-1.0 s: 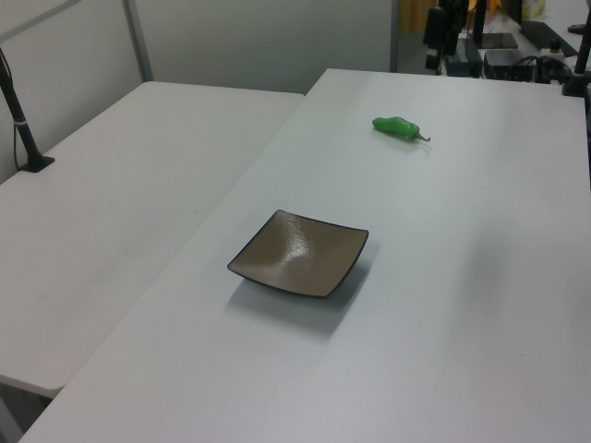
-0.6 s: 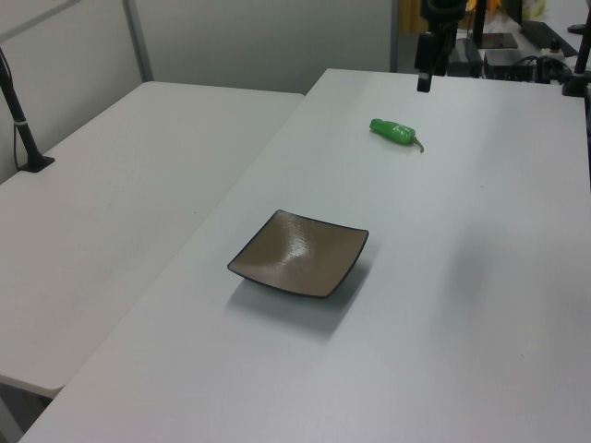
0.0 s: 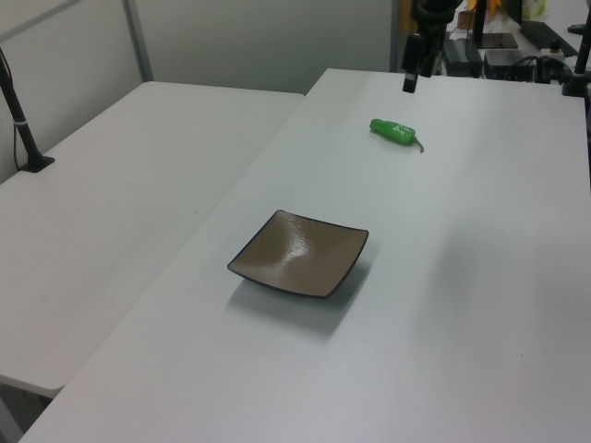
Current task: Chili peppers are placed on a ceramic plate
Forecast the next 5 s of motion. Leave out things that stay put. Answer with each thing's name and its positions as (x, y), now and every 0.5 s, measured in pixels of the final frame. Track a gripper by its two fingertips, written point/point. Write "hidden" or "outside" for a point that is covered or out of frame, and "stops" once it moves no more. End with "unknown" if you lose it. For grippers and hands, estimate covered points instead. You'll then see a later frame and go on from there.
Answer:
green chili pepper: (394, 132) (394, 132) (394, 132) (394, 132) (394, 132) (394, 132) (394, 131) (389, 122) (379, 100) (366, 106) (349, 142)
gripper: (424, 77)/(408, 92) (413, 69)/(392, 80) (406, 71)/(382, 81) (409, 92)/(388, 104) (404, 111)/(383, 124) (405, 123)/(385, 138) (401, 134)/(389, 142) (394, 127)/(386, 133) (386, 101)/(377, 106) (374, 106)/(366, 111) (357, 147)/(348, 154)

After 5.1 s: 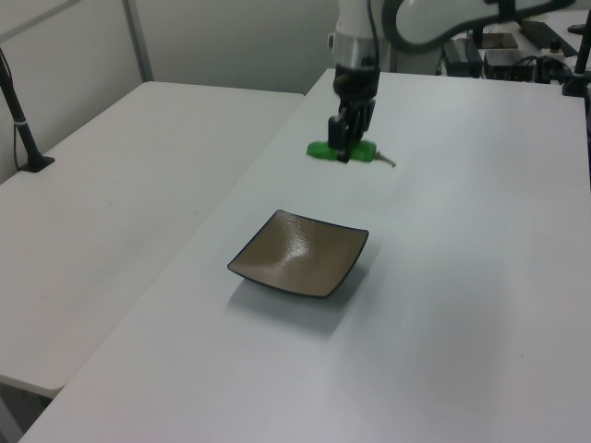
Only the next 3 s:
green chili pepper: (344, 151) (311, 205) (297, 232) (292, 244) stops
gripper: (351, 158)/(342, 165) (318, 211)/(309, 218) (302, 240)/(293, 247) (298, 251)/(289, 259) (300, 248)/(287, 260) (300, 219)/(278, 235) (363, 124)/(340, 137)

